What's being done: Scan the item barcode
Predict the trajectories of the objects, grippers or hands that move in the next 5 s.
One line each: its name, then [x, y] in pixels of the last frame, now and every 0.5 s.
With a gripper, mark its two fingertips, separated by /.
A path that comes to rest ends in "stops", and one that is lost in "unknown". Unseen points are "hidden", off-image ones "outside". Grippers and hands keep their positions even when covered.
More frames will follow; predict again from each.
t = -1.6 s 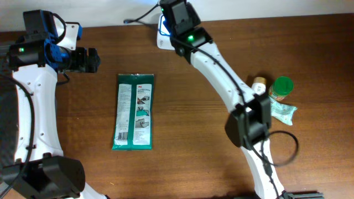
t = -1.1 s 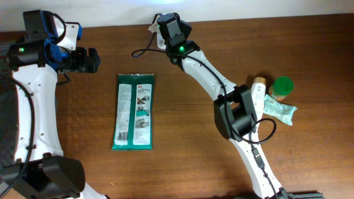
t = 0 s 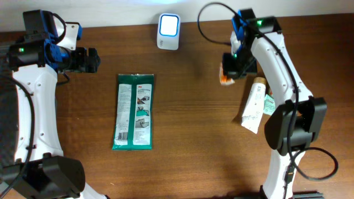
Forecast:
small orange packet: [226, 75] [233, 88] [238, 98] stops
robot's left gripper: [67, 60]/[97, 61] [67, 60]/[97, 61] [67, 60]/[97, 61] [67, 60]/[97, 61] [67, 60]/[97, 61] [67, 60]/[97, 61] [67, 60]/[97, 61] [67, 60]/[97, 61] [79, 65]/[107, 65] [98, 91]/[98, 91] [115, 106]/[115, 106]
robot's right gripper: [229, 78]/[230, 78] [230, 82]/[242, 85] [152, 92]/[168, 93] [136, 103]/[150, 105] [157, 102]/[157, 102] [143, 103]/[149, 102] [154, 105]/[159, 104] [154, 105]/[159, 104] [155, 103]/[161, 103] [159, 100]/[165, 100] [160, 100]/[166, 100]

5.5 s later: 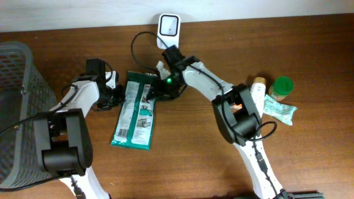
green 3M glove package: [135, 110] [147, 103] [147, 108] [145, 108] [166, 87] [187, 68] [185, 54] [172, 38] [160, 22] [150, 11] [154, 16]
robot's left gripper: [123, 102]/[123, 102] [127, 104]/[127, 104] [129, 106]/[129, 106] [130, 106]/[130, 106] [123, 108]/[123, 108] [96, 91]/[110, 90] [89, 91]/[115, 89] stops
robot's right gripper: [147, 100]/[154, 101] [143, 88]/[149, 89] [166, 101]/[177, 104] [141, 108]/[148, 110] [162, 98]/[162, 98] [195, 68]/[195, 68] [184, 56]/[184, 56] [189, 54]/[189, 54] [166, 4]/[167, 4] [155, 12]/[155, 12] [153, 13]/[153, 13]

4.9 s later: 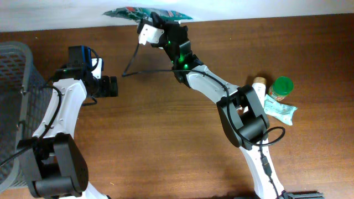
green 3M glove package: [148, 14] [178, 25] [252, 88] [256, 95] stops
robot's left gripper: [89, 91]/[115, 89] [89, 91]/[115, 89] [89, 91]/[115, 89] [89, 91]/[115, 89] [89, 91]/[115, 89] [89, 91]/[115, 89] [89, 91]/[115, 89] [89, 91]/[115, 89] [89, 91]/[115, 89] [77, 73]/[106, 71] [74, 113]/[106, 109]
robot's right gripper: [152, 16]/[152, 15] [184, 28]/[184, 28] [251, 87]/[252, 88] [248, 84]/[272, 89] [219, 75]/[245, 67] [254, 91]/[290, 79] [261, 102]/[299, 95] [243, 120]/[273, 114] [240, 122]/[269, 115] stops

